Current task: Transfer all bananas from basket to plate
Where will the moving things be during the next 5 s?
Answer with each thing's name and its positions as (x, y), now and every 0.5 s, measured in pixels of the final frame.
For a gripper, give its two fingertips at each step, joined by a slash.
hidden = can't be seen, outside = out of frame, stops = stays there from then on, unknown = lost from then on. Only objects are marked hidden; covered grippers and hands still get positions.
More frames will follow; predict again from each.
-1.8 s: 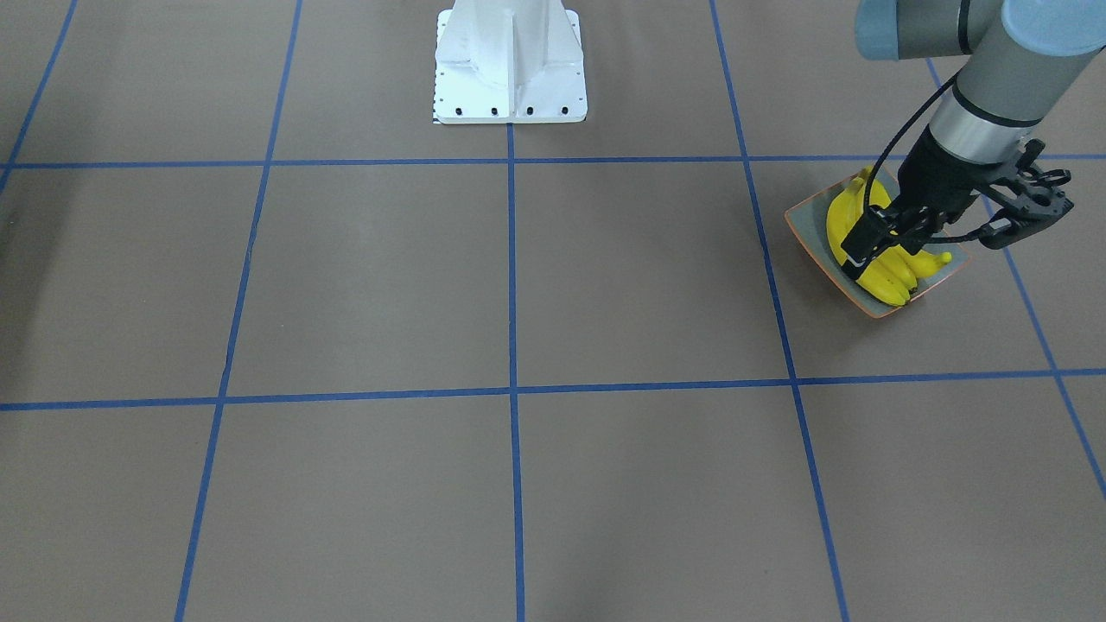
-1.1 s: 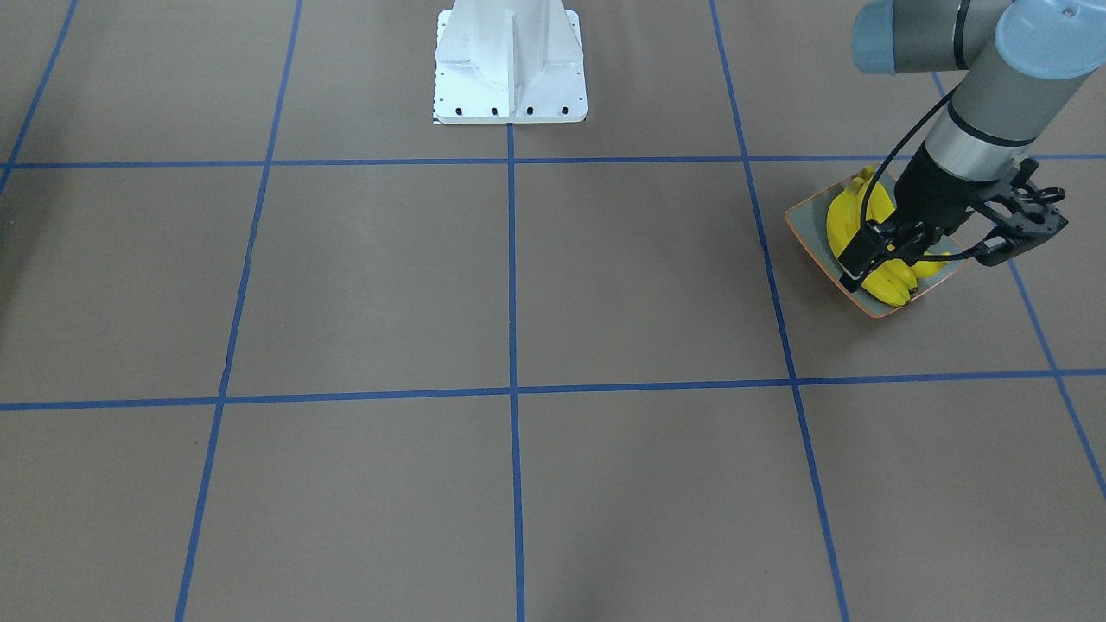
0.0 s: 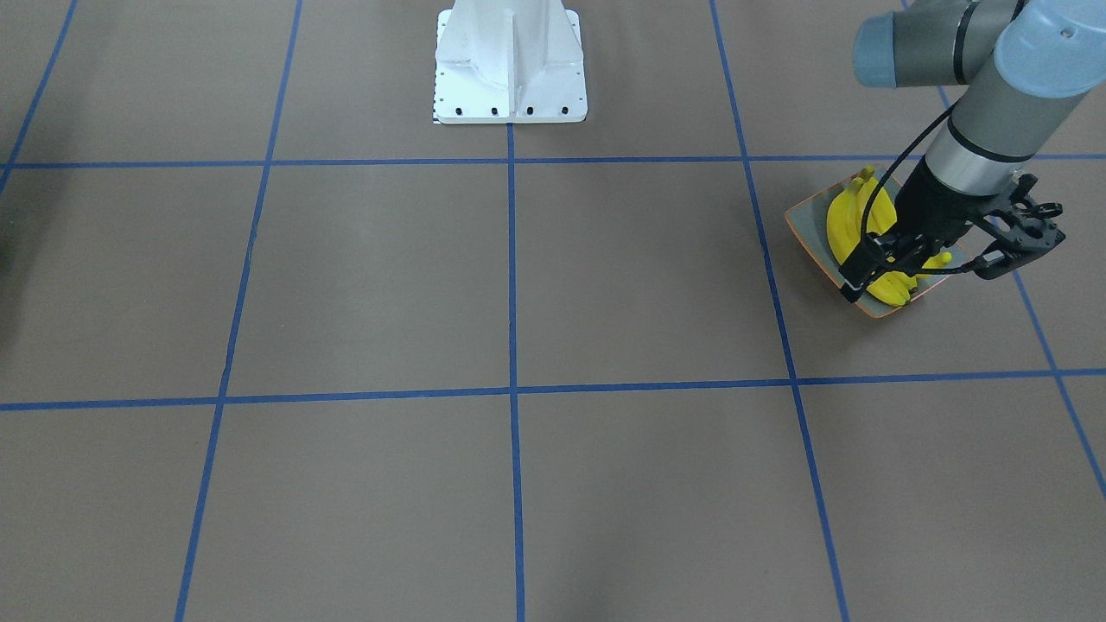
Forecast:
robot's left gripper: (902, 273)/(848, 296) (903, 276)/(849, 298) (902, 276)/(849, 298) (901, 276)/(848, 298) (901, 275)/(847, 297) (900, 274)/(846, 297) (900, 275)/(846, 297) (897, 274)/(843, 297) (895, 274)/(841, 296) (891, 274)/(837, 296) (880, 277)/(826, 296)

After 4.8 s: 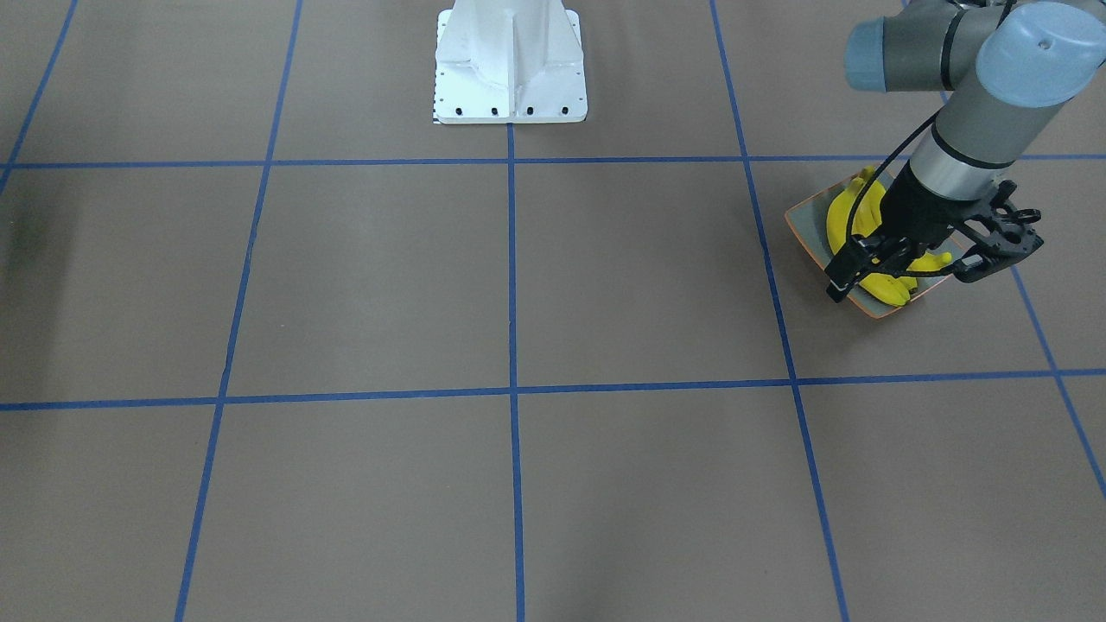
bright yellow banana: hidden (9, 247) (139, 234) (294, 213) (362, 194) (429, 175) (460, 161) (465, 151) (471, 140) stops
robot's left gripper: (888, 275)/(834, 296) (852, 284)/(797, 298) (764, 276)/(708, 282) (699, 245)/(647, 249) (645, 211)/(601, 211) (579, 161)/(533, 148) (539, 132)/(490, 110) (522, 131)/(472, 107) (504, 132)/(452, 109) (481, 130)/(438, 110) (469, 129)/(436, 114)
robot's right gripper: outside outside (160, 305)/(132, 309) (330, 286)/(303, 286) (412, 271)/(386, 268) (452, 248)/(426, 248) (479, 219)/(453, 222) (484, 203)/(458, 207) stops

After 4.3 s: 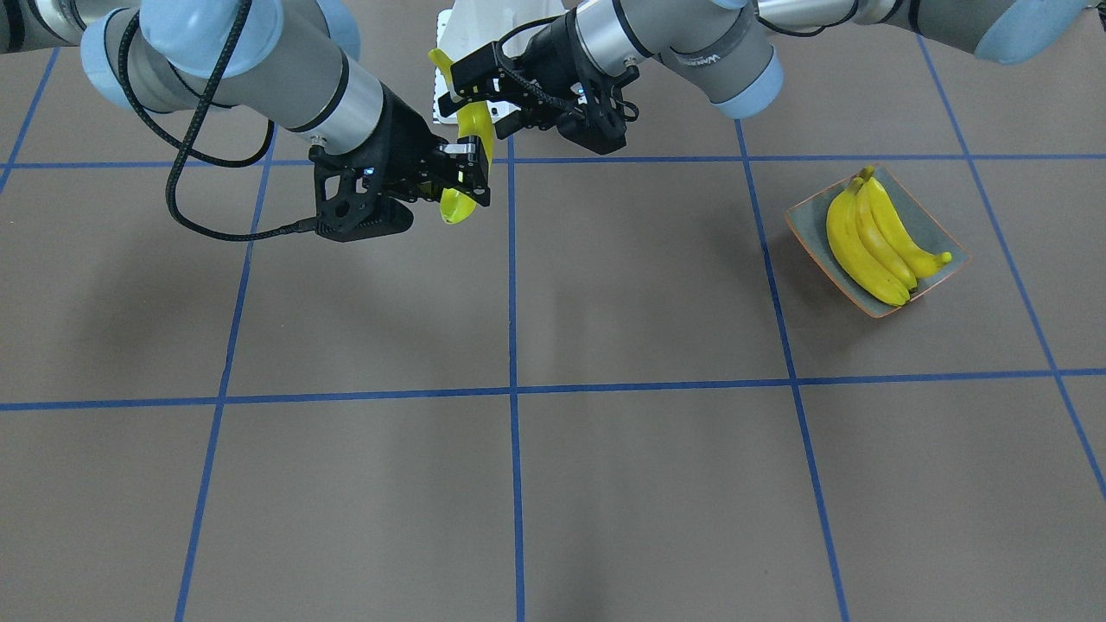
bright yellow banana: (473, 135) (472, 133) (471, 131) (474, 132) (486, 139) (601, 172) (704, 202) (783, 224) (859, 245) (850, 244) (844, 244)
robot's left gripper: (495, 133)/(443, 111) (471, 128)/(436, 112) (465, 129)/(442, 119) (469, 132)/(448, 123) (482, 140)/(461, 132) (558, 171)/(538, 164) (720, 200)/(702, 192) (803, 212)/(791, 215) (835, 227)/(826, 235) (817, 231)/(806, 239) (830, 225)/(818, 234)
robot's right gripper: (486, 200)/(460, 205) (487, 199)/(461, 204) (487, 191)/(461, 197) (499, 177)/(444, 190) (494, 177)/(427, 193) (432, 219)/(364, 228) (359, 264)/(295, 265) (338, 290)/(276, 287) (334, 299)/(271, 295) stops

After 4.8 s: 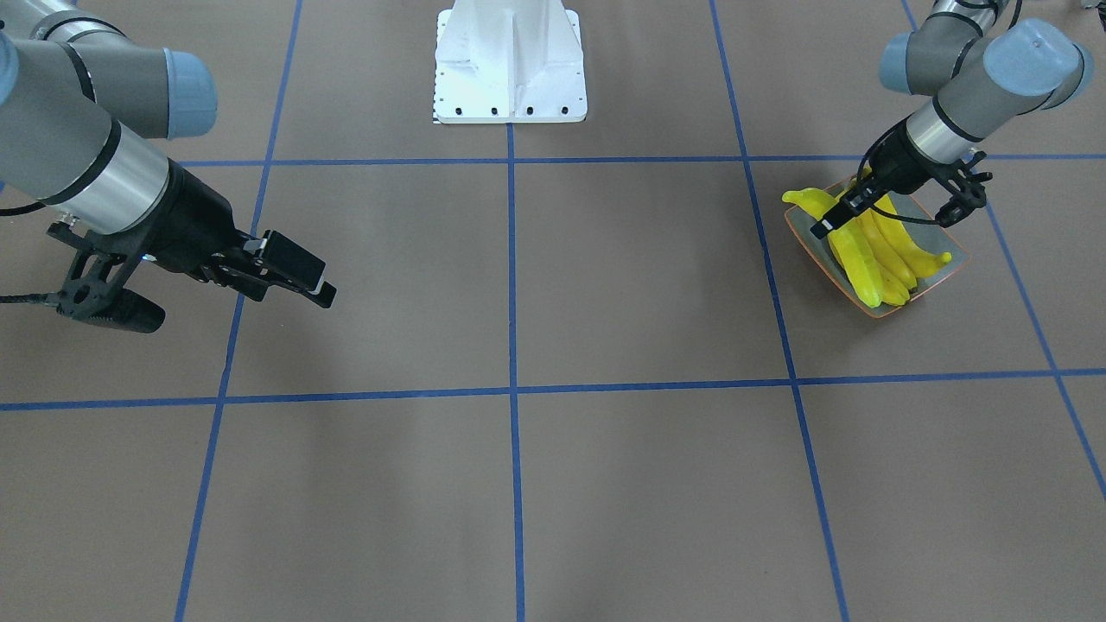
robot's left gripper: (825, 227)/(814, 235) (836, 220)/(818, 233) (854, 217)/(827, 236) (939, 242)/(907, 258) outside/(1053, 279) outside outside outside outside stops
robot's right gripper: (331, 300)/(268, 296) (330, 301)/(268, 296) (323, 304)/(260, 300) (226, 333)/(160, 333) (51, 352)/outside outside outside outside outside stops

